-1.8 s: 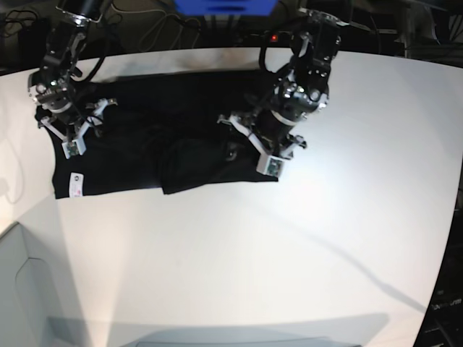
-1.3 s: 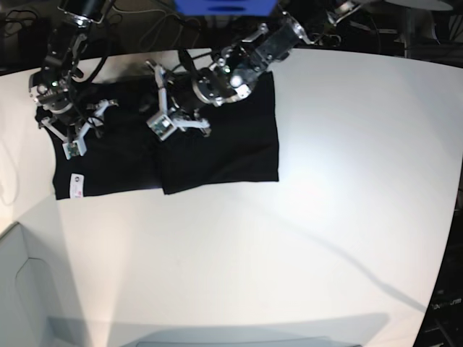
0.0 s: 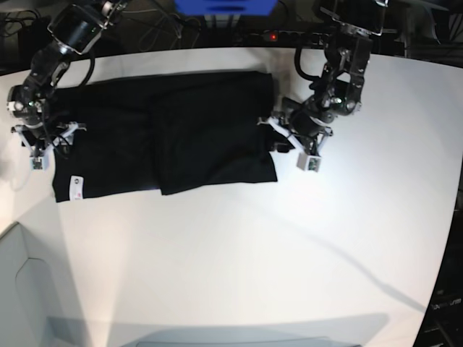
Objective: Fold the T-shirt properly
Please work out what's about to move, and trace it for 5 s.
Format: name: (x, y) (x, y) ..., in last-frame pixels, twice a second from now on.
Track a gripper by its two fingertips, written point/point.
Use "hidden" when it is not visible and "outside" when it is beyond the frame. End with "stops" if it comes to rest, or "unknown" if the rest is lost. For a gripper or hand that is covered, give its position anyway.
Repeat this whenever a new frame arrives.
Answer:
black T-shirt with orange print: (165, 134) (170, 135) (175, 136) (187, 137) (212, 139) (216, 140) stops
robot's left gripper: (278, 151)/(266, 149) (280, 155)/(268, 153) (282, 156)/(270, 154) (284, 164)/(272, 162) (284, 166)/(273, 165) (321, 163)/(309, 164) (388, 162)/(368, 168) (388, 162)/(368, 169) (388, 162)/(369, 169) (388, 163)/(368, 170) (391, 171)/(370, 178)
robot's right gripper: (71, 145)/(51, 146) (71, 148)/(68, 148) (63, 166)/(60, 166) (154, 156)/(151, 158) (257, 144)/(255, 147) (263, 140)/(253, 155) (246, 160)/(224, 181) (256, 106)/(239, 128) (241, 128)/(221, 149) (261, 89)/(245, 111) (288, 64)/(280, 92)

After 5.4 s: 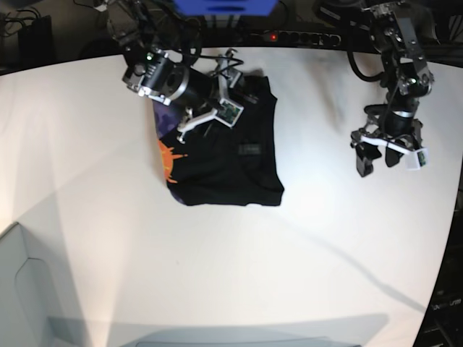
black T-shirt with orange print: (218, 142) (218, 142) (218, 142) (218, 142) (220, 141) (220, 143) (196, 148) (165, 153) (154, 157) stops
robot's left gripper: (387, 168)/(363, 175) (403, 157)/(380, 166) (347, 136)/(328, 146) (289, 139)/(266, 143) (283, 128)/(261, 133) (266, 140)/(263, 141) (232, 172)/(228, 169) (176, 198)/(174, 194) (159, 247)/(152, 225) (257, 231)/(239, 217) (316, 192)/(296, 185)
robot's right gripper: (252, 100)/(237, 125) (274, 58)/(263, 82) (261, 84)/(247, 110) (233, 106)/(216, 130) (220, 114)/(202, 136) (178, 143)/(156, 159) (114, 171)/(89, 176) (93, 156)/(68, 157) (86, 150)/(62, 150) (103, 155)/(92, 156) (117, 135)/(114, 135)

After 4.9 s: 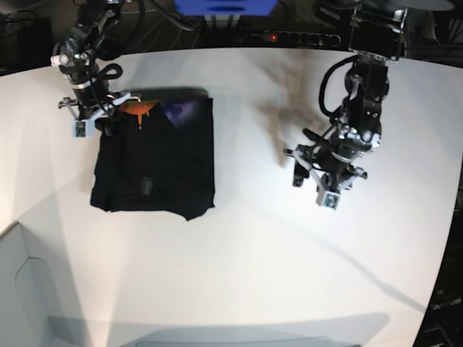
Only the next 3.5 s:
robot's left gripper: (317, 192)/(297, 186) (320, 190)/(301, 184) (337, 184)/(317, 179) (360, 165)/(339, 162) (406, 67)/(406, 67) (366, 3)/(366, 3) outside (313, 19)/(313, 19)
robot's right gripper: (115, 133)/(112, 133) (88, 161)/(85, 161) (155, 137)/(153, 137) (113, 156)/(110, 156) (37, 73)/(35, 72) outside outside (136, 12)/(135, 12)

